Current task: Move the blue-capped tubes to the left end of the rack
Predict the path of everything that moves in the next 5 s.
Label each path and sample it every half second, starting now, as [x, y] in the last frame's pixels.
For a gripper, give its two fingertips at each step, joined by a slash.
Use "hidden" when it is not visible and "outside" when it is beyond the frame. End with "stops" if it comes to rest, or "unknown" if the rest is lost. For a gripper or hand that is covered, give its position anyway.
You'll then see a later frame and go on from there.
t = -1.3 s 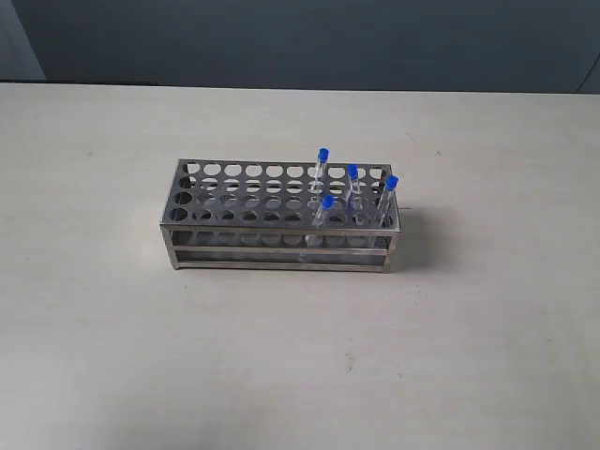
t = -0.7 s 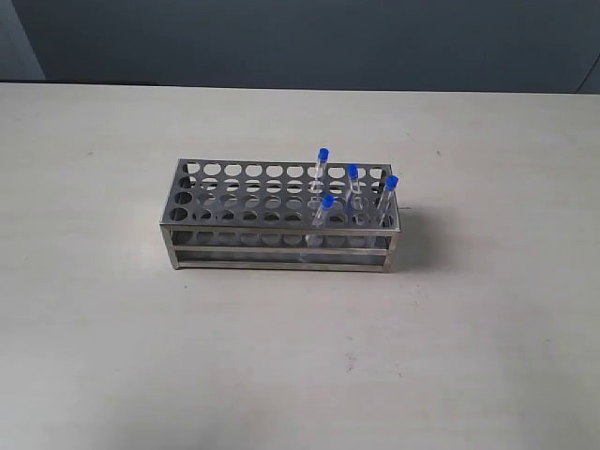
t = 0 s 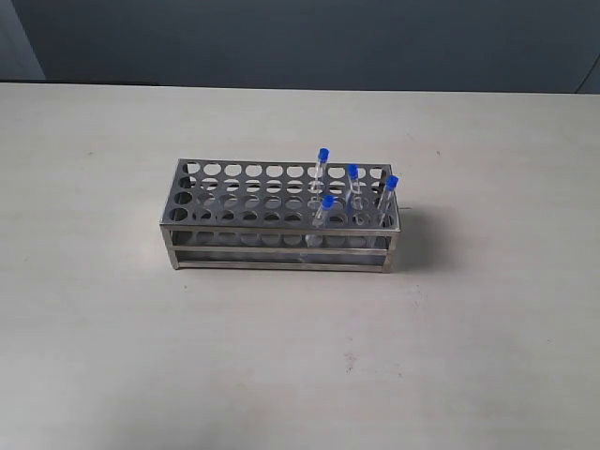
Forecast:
robot's right gripper: outside outside [525, 196]/[536, 204] [476, 231]/[484, 242] [459, 237]/[465, 242] [532, 131]/[546, 136] outside outside [510, 227]/[531, 219] [363, 245]/[382, 227] [327, 248]/[375, 208]

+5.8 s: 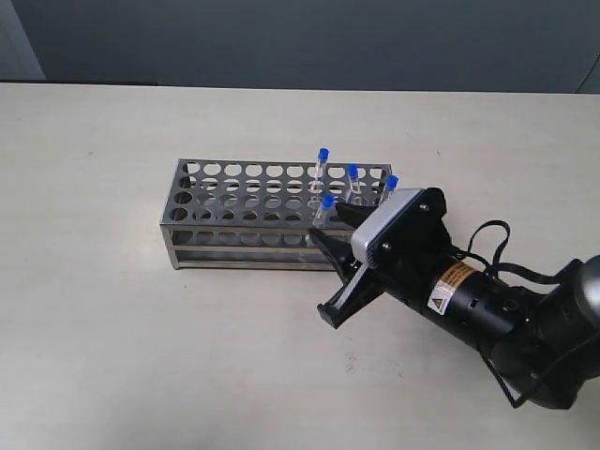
robot's right gripper: [313, 235]/[340, 209] [295, 233]/[320, 208] [303, 221]/[306, 218] [298, 208]/[301, 205] [295, 205]/[295, 205] [295, 192]/[295, 192] [291, 165]/[291, 165] [293, 136]/[293, 136] [315, 139]/[315, 139] [323, 192]/[323, 191] [308, 220]/[334, 193]

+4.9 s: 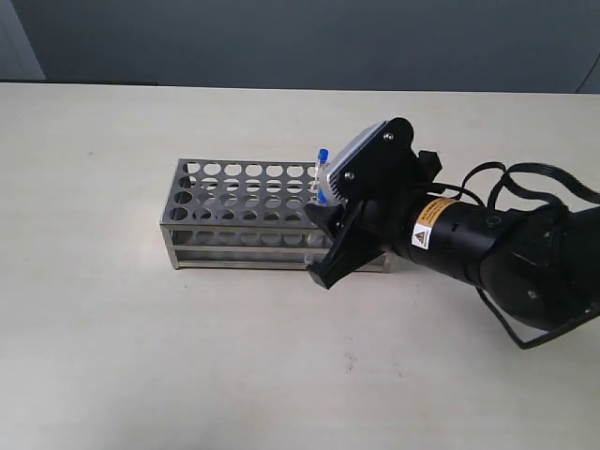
blue-capped test tube: [315, 225] [313, 224] hidden hidden [316, 164] [316, 153] [293, 130] [207, 129] [173, 142] [184, 149] [189, 154]
robot's right gripper: [309, 213]/[336, 185] [298, 213]/[323, 189] [305, 208]/[316, 197] [304, 175]/[315, 164] [308, 141]/[320, 129] [309, 125]/[321, 113] [274, 92]/[287, 80] [186, 100]/[197, 89] [154, 115]/[163, 105] [171, 123]/[180, 113] [175, 128]/[184, 119]

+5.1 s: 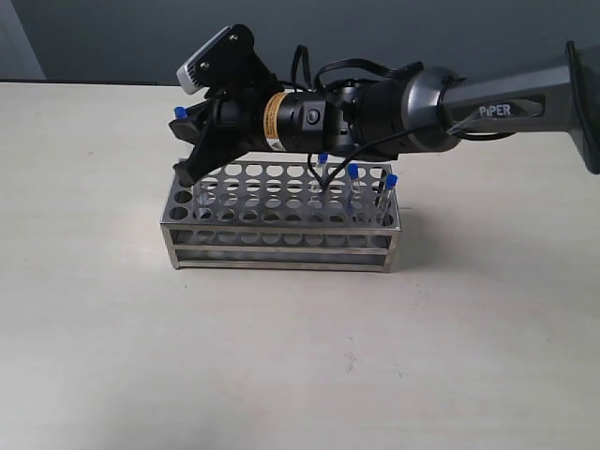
blue-capped test tube: [190, 155] [195, 163] [197, 171] [198, 182] stops
blue-capped test tube: [382, 212] [382, 212] [382, 212] [382, 212] [382, 212] [380, 211] [379, 209] [377, 208] [378, 209] [380, 204] [383, 190]
robot's right gripper: [176, 128]/[185, 119] [182, 136]/[192, 129] [181, 144]/[205, 127] [187, 111]/[216, 92] [328, 149]/[360, 127] [389, 200]/[420, 177] [379, 205]/[405, 184] [377, 190]/[389, 180] [373, 189]/[395, 172] [374, 188]/[385, 179] [376, 161]/[387, 153]

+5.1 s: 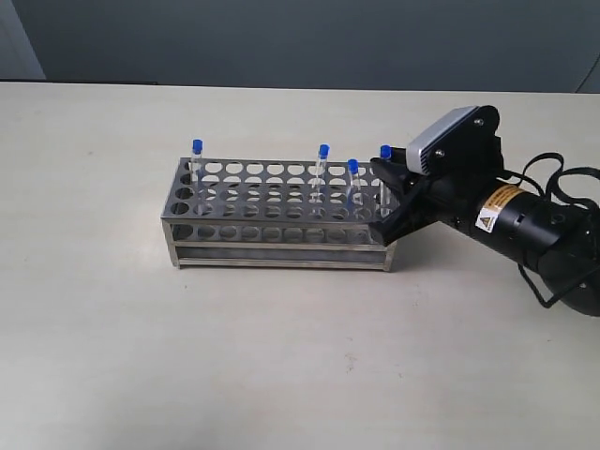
blue-capped test tube: [383, 188] [387, 155] [301, 147] [215, 139] [183, 150] [187, 168] [192, 186] [195, 195] stops
robot's right gripper: [377, 161]/[389, 152] [379, 128]/[391, 119] [253, 81]/[266, 70] [164, 106]/[176, 98] [163, 119]/[174, 111] [173, 147]/[184, 140] [172, 157]/[199, 140] [175, 123]/[203, 107] [241, 127]/[270, 108] [331, 177]/[358, 158] [346, 185]/[370, 163]

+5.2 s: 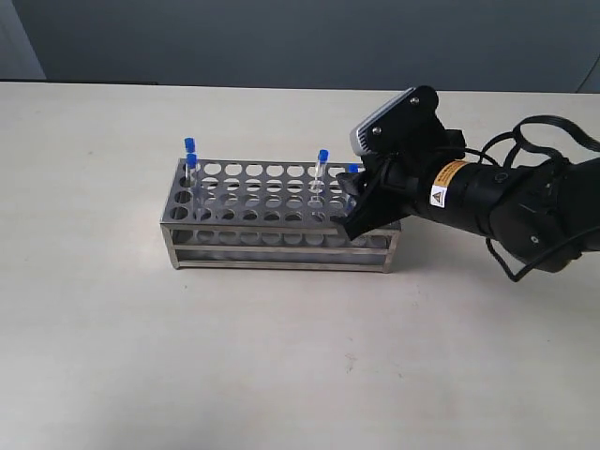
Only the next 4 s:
blue-capped test tube: [357, 202] [357, 202] [357, 202] [342, 155] [272, 128] [221, 138] [207, 163] [192, 188] [192, 205]
robot's right gripper: [340, 181]/[365, 160] [340, 189]/[365, 170] [349, 182]/[358, 175] [343, 124]/[354, 116] [263, 94]/[275, 85] [170, 128]/[181, 120] [169, 142]/[180, 134] [175, 161]/[185, 154] [180, 186]/[190, 179]

